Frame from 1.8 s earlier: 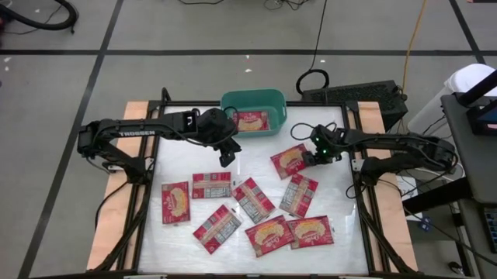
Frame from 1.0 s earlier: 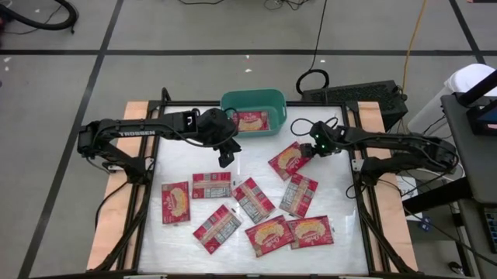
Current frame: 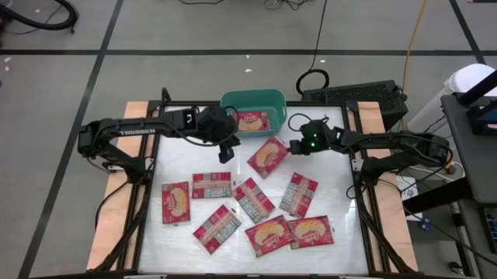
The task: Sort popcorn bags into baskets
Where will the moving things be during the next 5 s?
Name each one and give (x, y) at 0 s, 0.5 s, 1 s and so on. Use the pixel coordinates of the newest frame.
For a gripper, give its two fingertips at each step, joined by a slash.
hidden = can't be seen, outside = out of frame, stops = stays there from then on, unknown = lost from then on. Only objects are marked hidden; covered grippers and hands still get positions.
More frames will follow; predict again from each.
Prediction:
red popcorn bag: (268, 157) (261, 158) (260, 160) (260, 161) (260, 164) (259, 138) (258, 113) (257, 88) (259, 79) (261, 69) (264, 64)
robot's left gripper: (239, 140)/(240, 143) (249, 128)/(251, 135) (256, 133)/(256, 145) (264, 135)/(262, 146) (262, 148)/(261, 151) (256, 136)/(256, 136) (243, 98)/(243, 98) (238, 81)/(238, 81) (233, 71)/(233, 71) (230, 64)/(234, 72) (220, 66)/(225, 70)
robot's right gripper: (286, 149)/(286, 149) (277, 153)/(277, 153) (273, 155)/(273, 155) (272, 155)/(272, 155) (272, 155)/(272, 155) (275, 141)/(276, 139) (284, 113)/(285, 109) (271, 102)/(273, 95) (271, 95)/(271, 94) (280, 79)/(280, 79) (285, 67)/(285, 67)

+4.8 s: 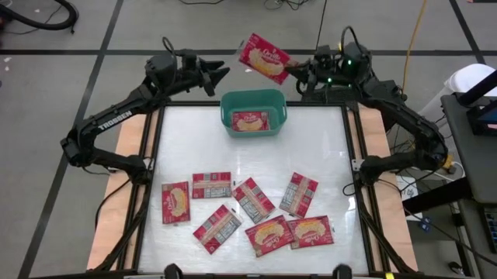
red popcorn bag: (267, 59) (259, 73) (252, 87) (252, 98) (252, 109) (252, 119) stops
robot's left gripper: (223, 62)/(228, 68) (215, 84)/(220, 86) (207, 114)/(211, 117) (206, 145)/(210, 148) (210, 155)/(214, 158) (212, 158)/(216, 161) (206, 163)/(210, 166) (193, 186)/(199, 193) (176, 203)/(187, 209) (160, 224)/(171, 229) (158, 220)/(172, 227)
robot's right gripper: (286, 68)/(286, 68) (281, 69)/(281, 69) (267, 89)/(267, 88) (266, 104)/(266, 104) (263, 110)/(264, 110) (264, 111)/(266, 108) (268, 101)/(269, 98) (273, 119)/(274, 116) (273, 124)/(274, 120) (276, 130)/(277, 125) (277, 130)/(277, 126)

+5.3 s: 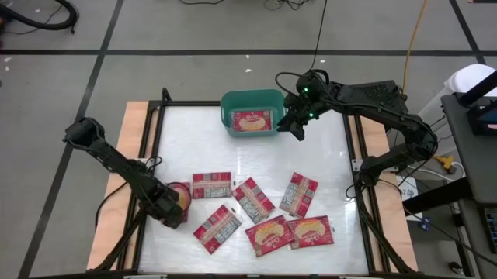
red popcorn bag: (176, 202) (189, 198) (201, 192) (209, 185) (218, 177) (225, 175) (236, 168) (246, 137) (255, 99) (252, 88) (248, 101)
robot's left gripper: (161, 219)/(170, 225) (166, 217)/(167, 217) (180, 196)/(180, 196) (195, 176)/(195, 176) (202, 165)/(202, 165) (209, 161)/(209, 161) (212, 156)/(214, 161) (210, 150)/(215, 156) (211, 151)/(215, 156) (210, 145)/(214, 149) (210, 147)/(214, 152)
robot's right gripper: (277, 130)/(278, 126) (271, 123)/(272, 119) (258, 129)/(259, 125) (243, 155)/(244, 148) (238, 171)/(238, 164) (237, 170)/(237, 168) (247, 162)/(247, 161) (261, 135)/(261, 135) (269, 97)/(269, 97) (265, 84)/(265, 83) (259, 98)/(259, 98)

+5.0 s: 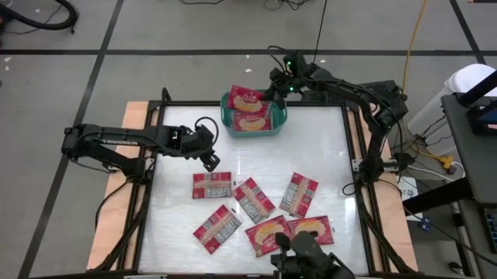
red popcorn bag: (248, 101) (250, 110) (252, 116) stops
red popcorn bag: (212, 185) (212, 185) (212, 185) (212, 185) (212, 185) (212, 185) (212, 185) (212, 185) (213, 184) (218, 180) (219, 175)
robot's left gripper: (210, 147)/(214, 152) (210, 148)/(214, 152) (208, 150)/(212, 154) (211, 149)/(215, 153) (208, 156)/(212, 159) (190, 183)/(199, 189) (188, 192)/(200, 199) (190, 194)/(197, 202) (192, 193)/(196, 198) (199, 192)/(199, 192) (203, 187)/(203, 187)
robot's right gripper: (259, 98)/(259, 98) (261, 107)/(261, 106) (261, 111)/(261, 110) (260, 113)/(261, 109) (256, 109)/(257, 105) (257, 109)/(258, 106) (257, 115)/(258, 111) (258, 117)/(258, 113) (258, 117)/(258, 113) (253, 128)/(253, 124) (247, 150)/(246, 145)

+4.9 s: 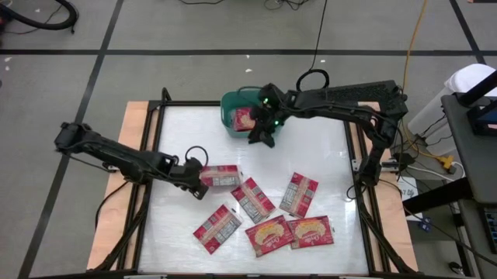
red popcorn bag: (219, 176) (221, 170) (228, 163) (229, 162) (228, 163) (228, 164) (229, 160) (235, 144) (240, 110) (245, 76) (246, 74)
robot's left gripper: (203, 188)/(203, 188) (210, 182)/(210, 182) (219, 173)/(219, 173) (224, 171)/(224, 171) (225, 171)/(225, 171) (225, 170)/(225, 170) (228, 163)/(229, 164) (210, 129)/(215, 132) (206, 115)/(209, 119) (201, 100)/(206, 106) (216, 90)/(220, 98)
robot's right gripper: (248, 144)/(248, 140) (243, 161)/(242, 151) (242, 166)/(240, 156) (241, 164)/(238, 153) (237, 162)/(234, 151) (235, 165)/(233, 159) (235, 160)/(235, 159) (244, 141)/(244, 141) (253, 104)/(253, 104) (256, 79)/(256, 79) (258, 75)/(258, 75)

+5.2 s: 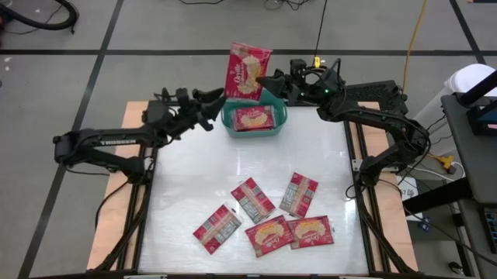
red popcorn bag: (247, 73) (247, 71) (242, 74) (239, 84) (237, 111) (244, 137) (252, 144) (253, 140) (252, 115) (252, 94) (252, 100)
robot's left gripper: (225, 89)/(227, 97) (229, 92)/(230, 95) (229, 91)/(229, 92) (229, 97)/(229, 97) (216, 122)/(217, 123) (226, 142)/(226, 142) (235, 144)/(236, 145) (234, 141)/(235, 143) (220, 121)/(225, 128) (218, 124)/(223, 130) (218, 124)/(223, 130)
robot's right gripper: (258, 77)/(258, 77) (258, 76)/(258, 76) (252, 80)/(252, 80) (255, 89)/(254, 88) (272, 104)/(272, 102) (263, 114)/(264, 111) (262, 132)/(262, 126) (261, 133)/(261, 132) (264, 108)/(264, 107) (266, 84)/(266, 84) (261, 96)/(262, 96)

